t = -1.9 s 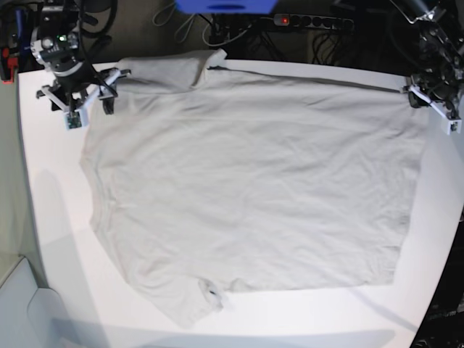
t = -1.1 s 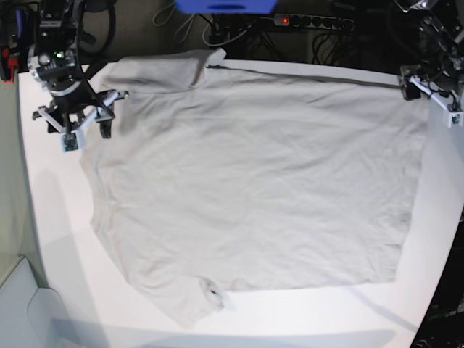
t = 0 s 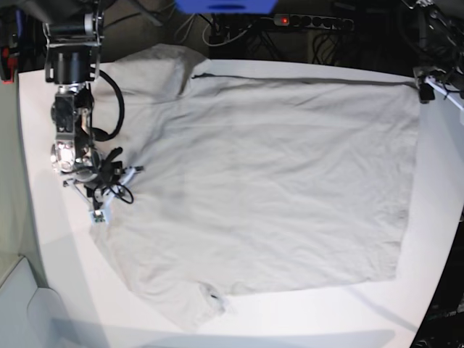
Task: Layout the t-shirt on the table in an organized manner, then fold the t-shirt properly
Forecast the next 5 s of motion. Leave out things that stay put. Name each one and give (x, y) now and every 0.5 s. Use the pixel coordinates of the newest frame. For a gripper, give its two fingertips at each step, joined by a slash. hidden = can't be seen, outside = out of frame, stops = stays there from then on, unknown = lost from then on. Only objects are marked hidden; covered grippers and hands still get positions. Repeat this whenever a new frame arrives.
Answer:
light grey t-shirt: (246, 183) (245, 183) (245, 183) (245, 183) (245, 183) (241, 183) (238, 184) (234, 184) (234, 184) (230, 185) (211, 186)
robot's left gripper: (460, 97)/(422, 99) (459, 100)/(421, 102) (446, 101)/(407, 99) (443, 82)/(404, 79) (447, 60)/(407, 59) (443, 67)/(404, 67) (443, 67)/(403, 67) (444, 67)/(404, 67) (444, 68)/(405, 68) (444, 75)/(405, 76) (445, 84)/(406, 85)
robot's right gripper: (124, 191)/(119, 192) (105, 197)/(100, 198) (128, 175)/(114, 178) (145, 240)/(142, 241) (159, 243)/(156, 244) (130, 240)/(127, 240) (109, 238)/(106, 238) (80, 236)/(77, 236) (154, 241)/(151, 240) (130, 211)/(127, 210) (83, 213)/(80, 212)

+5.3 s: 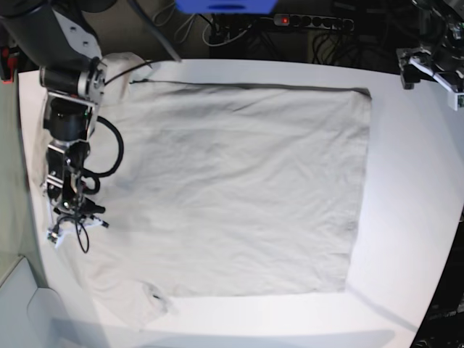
light grey t-shirt: (199, 187) (199, 187) (199, 187) (199, 187) (200, 187) (203, 186) (209, 184) stops
robot's left gripper: (445, 83)/(406, 85) (442, 113)/(402, 115) (375, 177)/(330, 169) (314, 177)/(308, 176) (323, 176)/(322, 176) (339, 172)/(339, 172) (368, 175)/(368, 175) (395, 168)/(373, 165) (400, 125)/(362, 116) (390, 106)/(355, 101) (374, 106)/(369, 105)
robot's right gripper: (80, 216)/(78, 214) (89, 221)/(86, 220) (69, 225)/(67, 224) (68, 218)/(65, 217) (65, 213)/(62, 212) (65, 214)/(62, 212) (59, 223)/(56, 222) (77, 194)/(74, 194) (79, 127)/(59, 132) (75, 104)/(55, 109) (77, 94)/(57, 99)

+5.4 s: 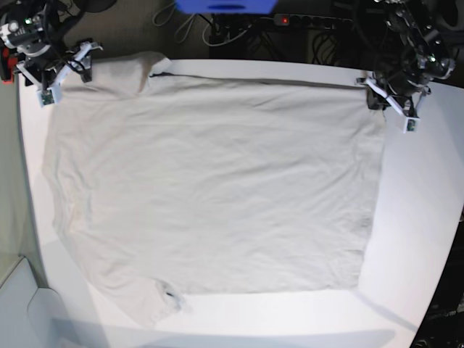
light grey t-shirt: (209, 184) (209, 184) (209, 184) (209, 184) (209, 185) (209, 186) (209, 195) (209, 204) (210, 212) (210, 214) (211, 216)
robot's left gripper: (373, 105)/(369, 105) (373, 105)/(369, 105) (373, 105)/(369, 105) (373, 105)/(369, 105) (373, 105)/(369, 105) (381, 115)/(377, 114) (381, 136)/(377, 136) (376, 160)/(372, 159) (377, 171)/(373, 170) (371, 171)/(367, 170) (376, 182)/(372, 182)
robot's right gripper: (90, 79)/(62, 85) (83, 68)/(56, 71) (95, 67)/(68, 70) (98, 70)/(72, 73) (86, 71)/(84, 72) (78, 92)/(77, 92) (62, 124)/(60, 124) (73, 150)/(71, 150) (66, 172)/(65, 172) (73, 180)/(72, 180) (82, 193)/(80, 193)

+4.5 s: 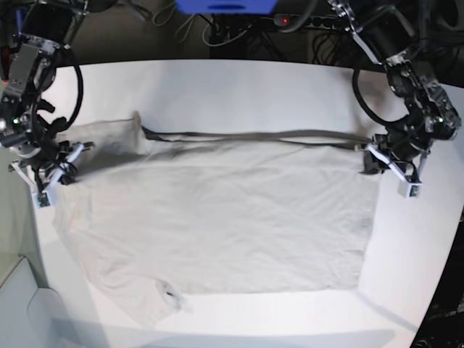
robot's left gripper: (371, 171)/(367, 170) (376, 182)/(372, 182) (387, 183)/(383, 183) (380, 181)/(376, 182) (389, 195)/(371, 196) (405, 161)/(382, 162) (403, 169)/(381, 173) (383, 174)/(362, 176) (375, 170)/(374, 171) stops
robot's right gripper: (73, 180)/(72, 180) (82, 193)/(80, 193) (85, 193)/(84, 193) (89, 193)/(88, 193) (92, 190)/(78, 194) (69, 174)/(53, 177) (70, 164)/(53, 167) (63, 165)/(47, 168) (59, 167)/(42, 169) (68, 152)/(47, 155) (78, 149)/(56, 153)

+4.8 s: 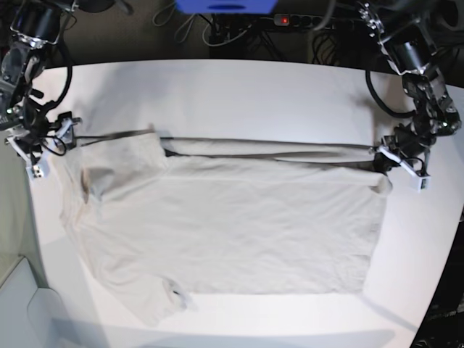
light grey t-shirt: (218, 218) (218, 218) (219, 216) (227, 206) (231, 212) (232, 190) (233, 167) (234, 160) (235, 157) stops
robot's left gripper: (378, 170)/(376, 170) (378, 170)/(376, 170) (378, 168)/(377, 168) (404, 158)/(402, 157) (420, 172)/(418, 172) (414, 149)/(413, 148) (408, 110)/(407, 109) (407, 93)/(405, 93) (407, 93)/(405, 93) (409, 103)/(408, 102) (409, 98)/(401, 96)
robot's right gripper: (75, 146)/(53, 151) (72, 152)/(62, 154) (62, 152)/(60, 153) (48, 149)/(47, 150) (42, 173)/(41, 174) (45, 153)/(44, 154) (55, 107)/(54, 108) (59, 92)/(58, 92) (60, 87)/(58, 88) (70, 73)/(67, 75) (73, 72)/(61, 78)

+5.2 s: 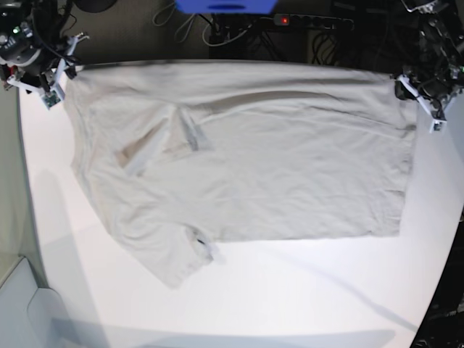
robot's left gripper: (412, 97)/(399, 95) (446, 102)/(421, 100) outside/(439, 159) (451, 185)/(420, 192) (444, 176)/(412, 181) (439, 172)/(408, 177) (435, 189)/(406, 197) (406, 228)/(377, 234) (397, 223)/(370, 229) (398, 214)/(372, 221) (386, 213)/(385, 213)
robot's right gripper: (74, 75)/(58, 84) (63, 87)/(47, 96) (42, 164)/(25, 171) (92, 232)/(77, 237) (123, 247)/(109, 250) (116, 227)/(102, 228) (110, 226)/(109, 226) (110, 226)/(109, 226) stops

